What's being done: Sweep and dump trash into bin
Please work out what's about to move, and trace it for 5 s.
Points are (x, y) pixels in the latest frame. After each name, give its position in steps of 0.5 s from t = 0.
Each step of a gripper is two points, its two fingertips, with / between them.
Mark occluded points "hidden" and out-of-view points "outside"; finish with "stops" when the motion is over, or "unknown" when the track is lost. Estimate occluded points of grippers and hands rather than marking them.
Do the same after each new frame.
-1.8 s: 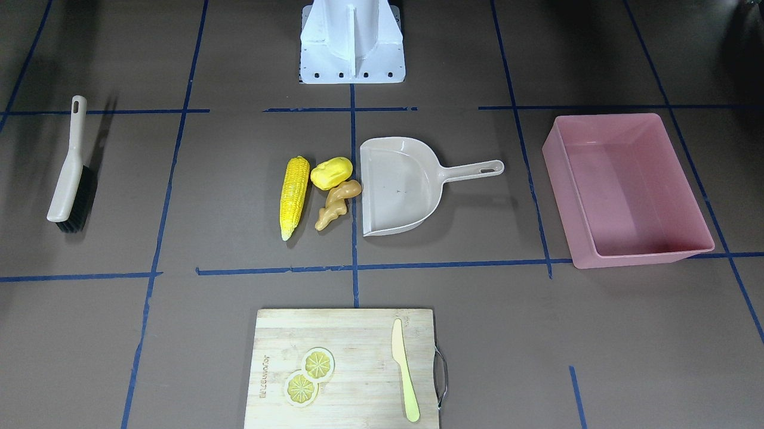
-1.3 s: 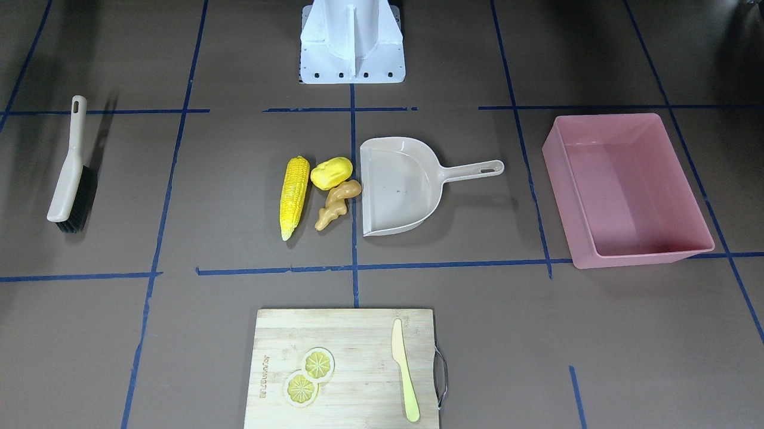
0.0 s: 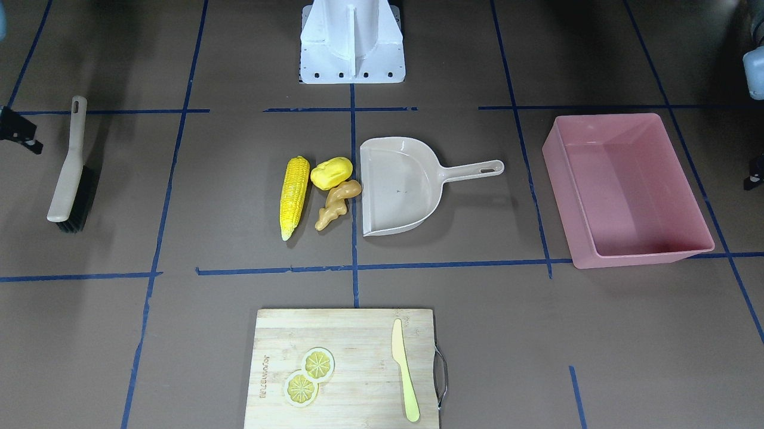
white hand brush with black bristles: (72, 170) (72, 170) (73, 171) (75, 171) (94, 172) (123, 173) (156, 174) (190, 176) (204, 176) (209, 176) (214, 178)
robot's left gripper: outside/(748, 188) outside/(743, 187) outside/(743, 187) outside/(737, 189) (701, 221)/(655, 192) (560, 207)/(528, 171) (497, 190)/(473, 157) (474, 181)/(460, 146) (470, 189)/(459, 155) (469, 194)/(459, 162) (464, 191)/(456, 168)
robot's right gripper: (39, 152)/outside (71, 129)/(30, 132) (98, 132)/(57, 134) (96, 132)/(75, 133) (107, 127)/(95, 128) (135, 123)/(124, 126) (168, 128)/(157, 132) (199, 132)/(188, 136) (207, 131)/(197, 135) (211, 131)/(200, 135) (218, 132)/(208, 136)

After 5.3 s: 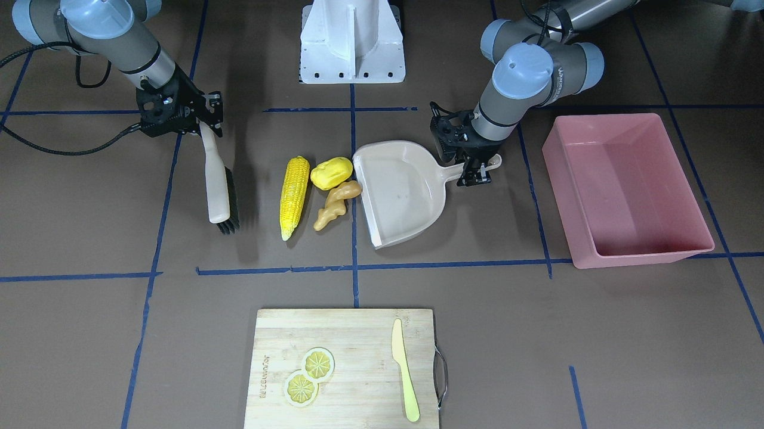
white hand brush with black bristles: (217, 179) (222, 180) (226, 181) (231, 180) (240, 178) (249, 177) (264, 178) (278, 179) (289, 180) (301, 181) (284, 181)
white dustpan: (407, 189) (406, 192) (406, 193) (407, 190) (405, 188) (403, 186) (394, 189) (382, 191) (370, 192) (357, 193) (350, 194)
yellow corn cob: (294, 197) (294, 197) (294, 197) (294, 197) (294, 197) (294, 197) (294, 197) (301, 196) (313, 195) (324, 195) (328, 195)
yellow oval toy food: (332, 173) (332, 173) (332, 173) (332, 173) (332, 173) (332, 173) (330, 174) (333, 174) (342, 175) (350, 176) (354, 178)
tan ginger root: (337, 204) (334, 204) (332, 205) (332, 205) (332, 205) (332, 205) (328, 206) (331, 209) (339, 212) (348, 215) (351, 218)
robot's left gripper: (460, 185)/(456, 172) (461, 189)/(457, 178) (458, 189)/(454, 177) (462, 187)/(459, 174) (459, 186)/(457, 173) (457, 188)/(456, 176) (446, 191)/(445, 179) (435, 190)/(433, 177) (420, 191)/(418, 178) (409, 192)/(407, 179) (403, 195)/(401, 183)
robot's right gripper: (220, 133)/(209, 137) (224, 133)/(213, 137) (231, 135)/(220, 138) (245, 131)/(234, 132) (251, 128)/(240, 129) (256, 126)/(245, 128) (273, 128)/(262, 129) (292, 132)/(281, 133) (306, 134)/(295, 135) stops

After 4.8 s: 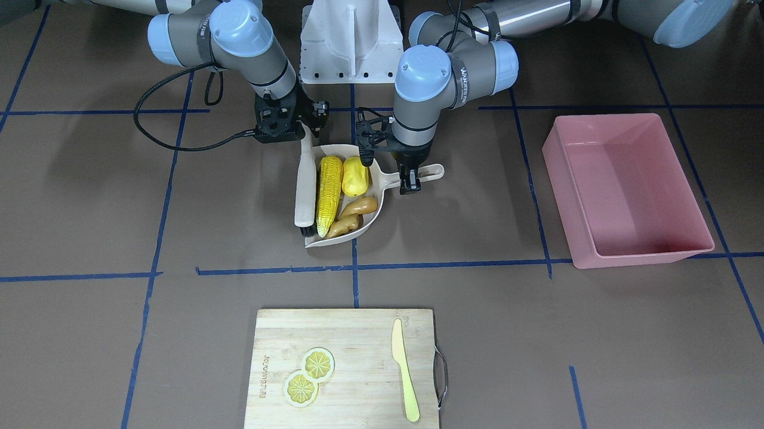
white hand brush with black bristles: (307, 181) (260, 180) (215, 179) (193, 182) (170, 186) (148, 189) (146, 191) (146, 192) stops
white dustpan: (351, 193) (349, 194) (349, 196) (423, 199) (497, 202) (571, 205) (666, 199) (736, 196) (741, 203) (739, 203) (733, 200)
yellow corn cob: (330, 194) (326, 197) (326, 199) (399, 199) (473, 200) (547, 200) (653, 192) (726, 187) (715, 190) (674, 179) (616, 157)
yellow oval toy food: (355, 176) (353, 179) (355, 181) (428, 181) (501, 181) (574, 181) (679, 174) (753, 169) (753, 174) (699, 177) (611, 179)
tan ginger root: (352, 217) (350, 219) (351, 221) (430, 225) (509, 230) (589, 235) hidden hidden (743, 223) (700, 224) (631, 225)
robot's left gripper: (404, 193)/(402, 181) (400, 195)/(398, 183) (401, 198)/(398, 186) (414, 200)/(410, 188) (500, 194)/(492, 179) (638, 199)/(628, 184) outside outside outside outside outside
robot's right gripper: (317, 132)/(306, 133) (288, 127)/(277, 128) (242, 122)/(229, 122) (207, 126)/(194, 126) (183, 130)/(171, 130) (174, 136)/(162, 136) (171, 139)/(158, 139) (175, 139)/(162, 139) (176, 140)/(163, 140) (178, 146)/(165, 146) (178, 146)/(166, 146)

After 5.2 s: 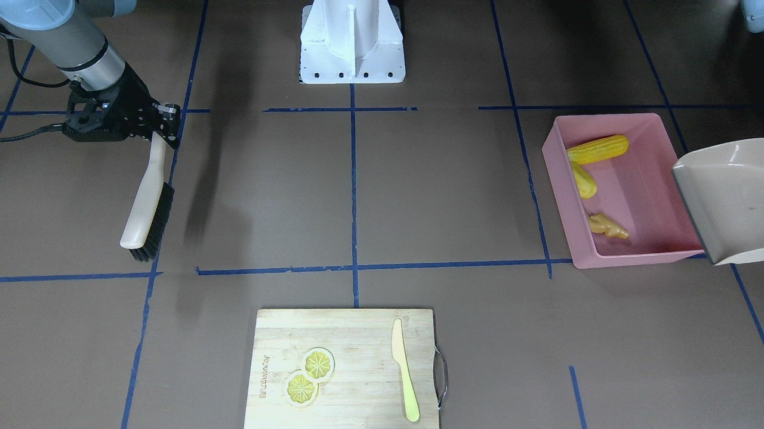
white hand brush with black bristles: (149, 198) (145, 198) (141, 198) (138, 198) (138, 198) (138, 198) (138, 198) (138, 198) (128, 198) (115, 197) (63, 183)
white dustpan: (731, 199) (634, 193) (538, 187) (442, 182) (420, 181) (411, 183) stops
robot's left gripper: outside (729, 200)/(719, 185) (555, 197)/(552, 183) (493, 184)/(491, 171) (469, 181)/(467, 168) (461, 185)/(460, 172) (465, 193)/(462, 167) (472, 192)/(468, 157) (540, 187)/(528, 152) (662, 225)/(630, 189) (738, 247)/(692, 210)
robot's right gripper: (177, 145)/(165, 146) (167, 144)/(154, 145) (167, 144)/(154, 145) (168, 145)/(155, 145) (169, 145)/(156, 145) (169, 146)/(156, 146) (169, 146)/(157, 146) (170, 146)/(157, 146) (169, 146)/(156, 146) (145, 146)/(133, 147) (92, 134)/(80, 135)

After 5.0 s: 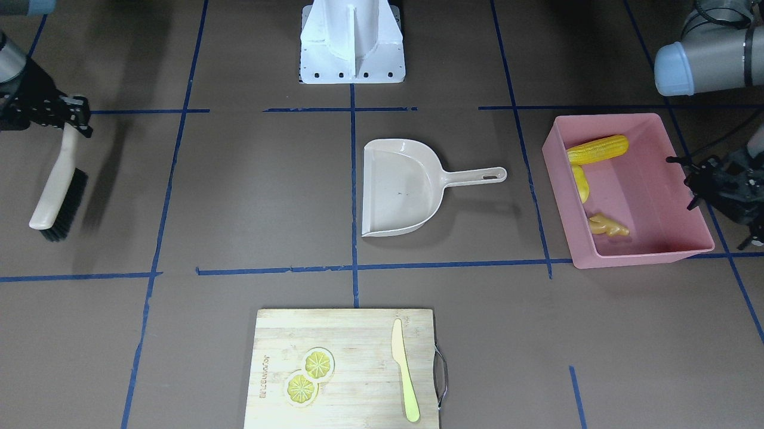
white hand brush with black bristles: (60, 182) (35, 187) (39, 186) (47, 183) (55, 180) stops
robot's left gripper: (740, 247)/(694, 211) (755, 249)/(706, 212) (754, 249)/(705, 212) (754, 248)/(705, 211) (754, 248)/(705, 210) (758, 245)/(709, 209) outside/(728, 198) outside outside outside outside
robot's right gripper: (88, 134)/(76, 135) (59, 141)/(47, 142) (59, 141)/(48, 142) (69, 138)/(58, 140) (75, 137)/(59, 139) (51, 137)/(12, 141) (17, 141)/outside outside outside outside outside

